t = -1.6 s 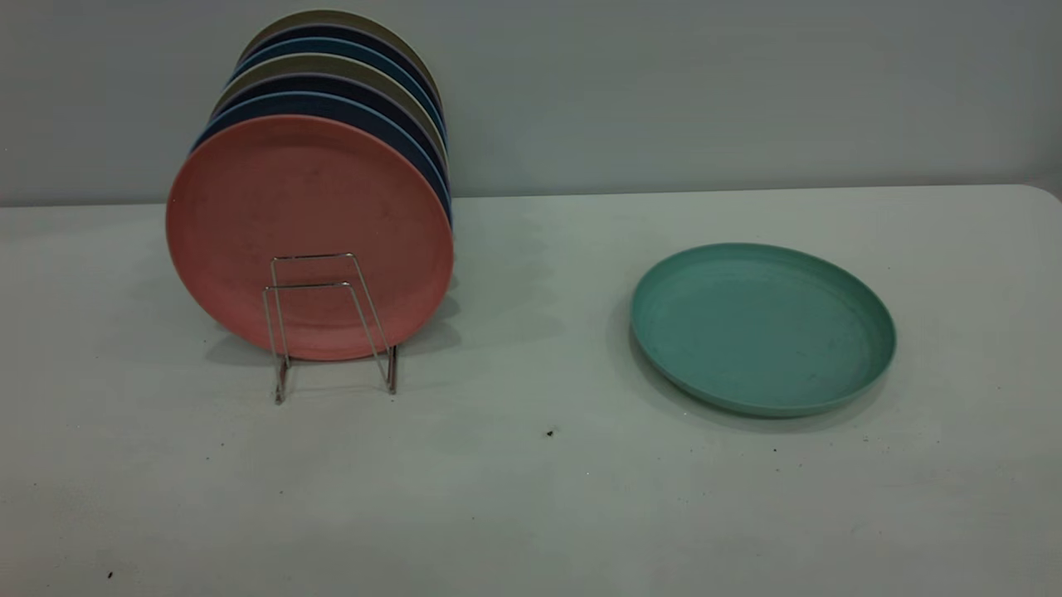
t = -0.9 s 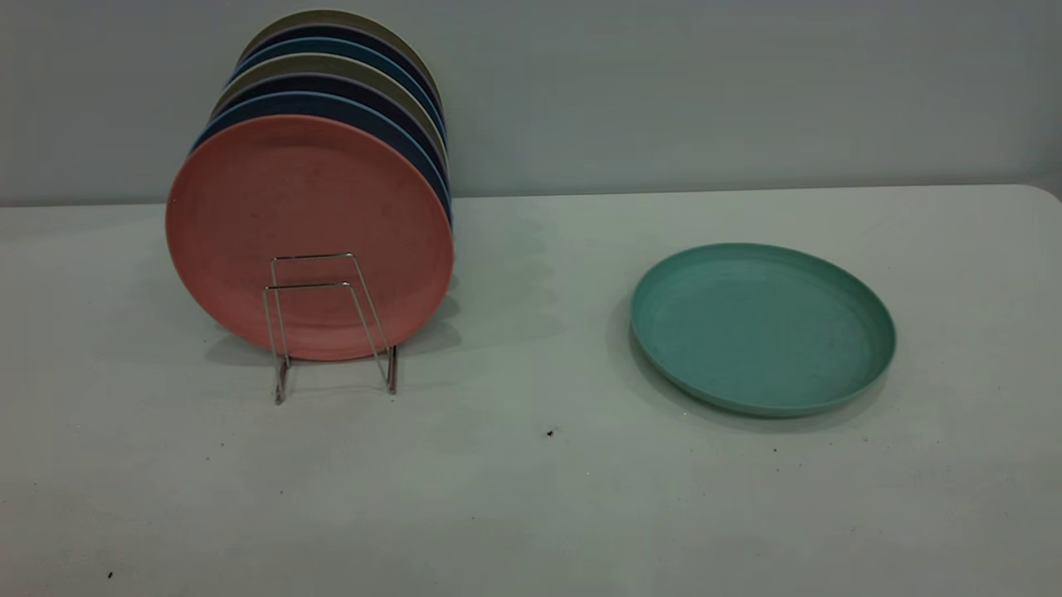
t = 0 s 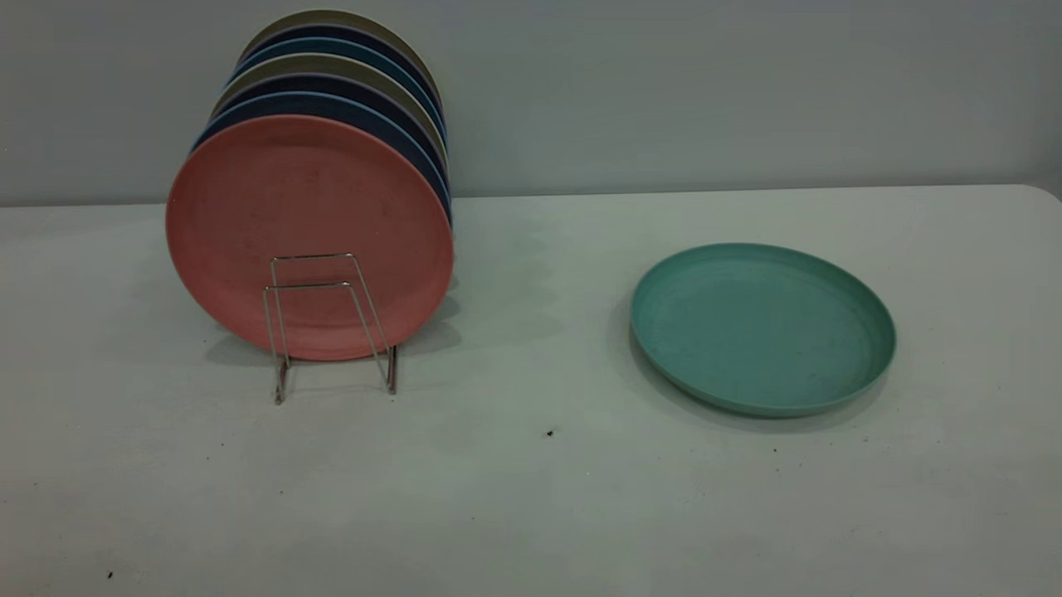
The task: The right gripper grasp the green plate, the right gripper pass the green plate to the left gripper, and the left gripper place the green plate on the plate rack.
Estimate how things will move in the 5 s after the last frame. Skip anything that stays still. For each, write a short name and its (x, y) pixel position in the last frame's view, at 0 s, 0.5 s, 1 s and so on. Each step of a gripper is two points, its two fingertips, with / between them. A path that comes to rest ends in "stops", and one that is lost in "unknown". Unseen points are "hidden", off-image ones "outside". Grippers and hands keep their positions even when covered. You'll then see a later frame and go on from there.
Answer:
green plate: (763, 328) (763, 328) (763, 328) (763, 328) (763, 328) (763, 328) (763, 328) (760, 327) (789, 301) (714, 275) (574, 278)
robot's left gripper: outside outside outside outside outside outside outside outside outside (58, 230)/(101, 200) (189, 288)/(225, 250)
robot's right gripper: outside outside outside (868, 166)/(926, 191) (947, 247)/(993, 282) (915, 317)/(958, 353) (882, 324)/(922, 361) (862, 336)/(874, 345) (901, 303)/(902, 303) (828, 258)/(829, 259) (698, 238)/(699, 239)

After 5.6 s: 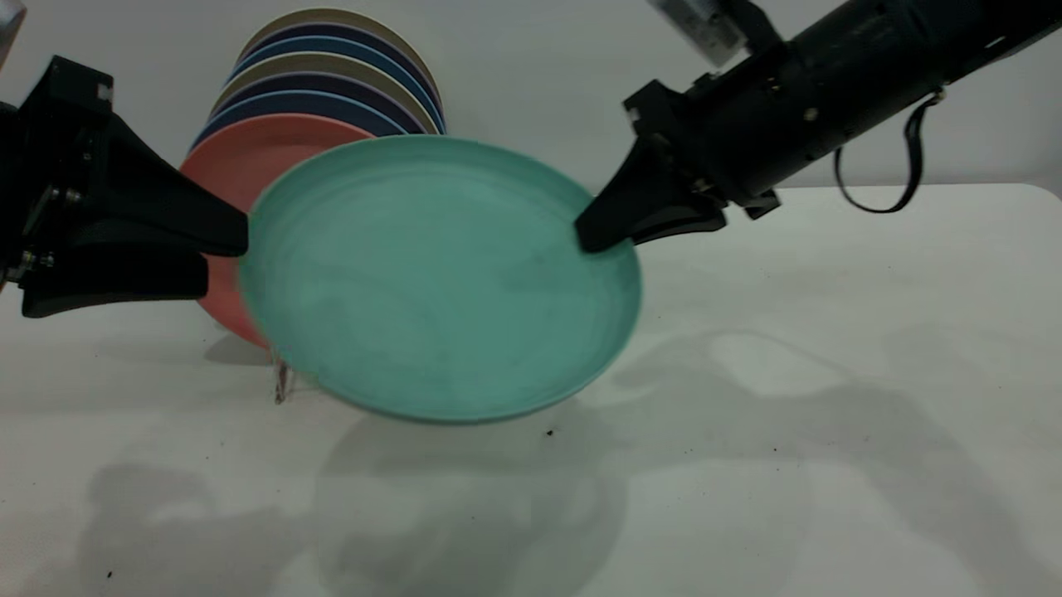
green plate: (440, 279) (303, 256) (279, 270) (252, 273) (222, 241) (196, 128) (212, 145) (227, 177) (252, 191) (267, 226) (284, 249)
robot's left gripper: (208, 277)/(243, 238) (214, 267)/(237, 241) (182, 256)/(194, 249) (186, 215)/(196, 216) (195, 142)/(194, 158) (170, 23)/(171, 41) (196, 61)/(199, 77) (210, 102)/(212, 117) (241, 108)/(243, 122) (256, 149)/(257, 162) (264, 169)/(265, 182)
robot's right gripper: (583, 237)/(585, 238) (485, 190)/(489, 193) (532, 221)/(584, 233) (729, 266)/(782, 279) (846, 296)/(895, 306) (847, 297)/(897, 307) (847, 296)/(897, 306) (847, 296)/(897, 307) (847, 297)/(897, 307) (847, 296)/(896, 307) (845, 308)/(894, 318)

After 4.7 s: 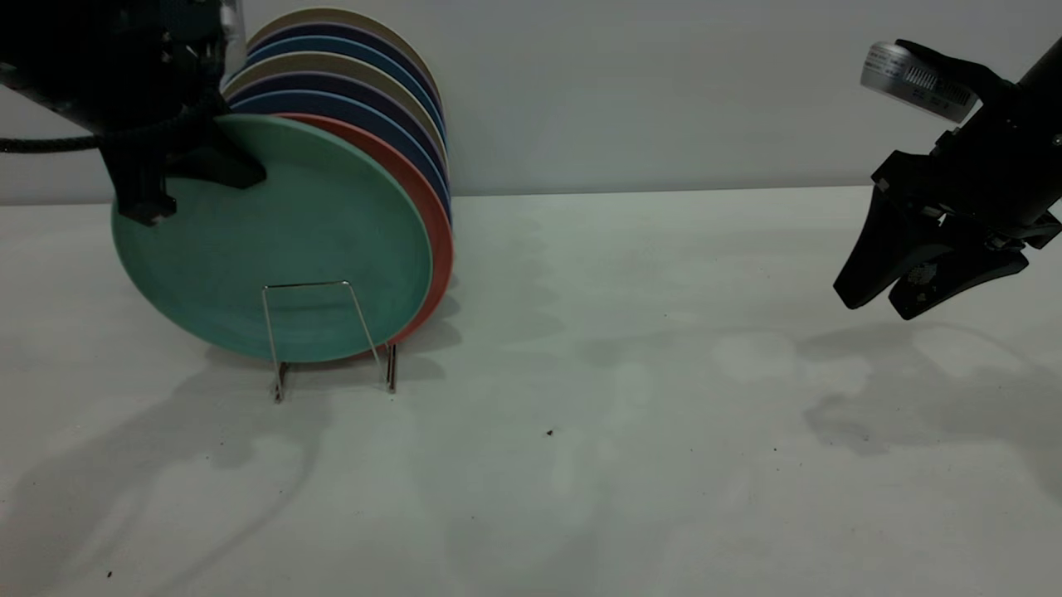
green plate: (272, 239) (291, 255) (302, 265) stops
robot's left gripper: (261, 157)/(262, 170) (264, 164)/(266, 183) (258, 127)/(264, 173) (242, 44)/(252, 93) (19, 39)/(68, 33) outside outside outside outside outside outside
robot's right gripper: (847, 296)/(896, 307) (844, 320)/(893, 330) (843, 321)/(893, 331) (845, 323)/(893, 332) (823, 262)/(870, 273) (988, 198)/(1055, 178) outside outside outside outside outside

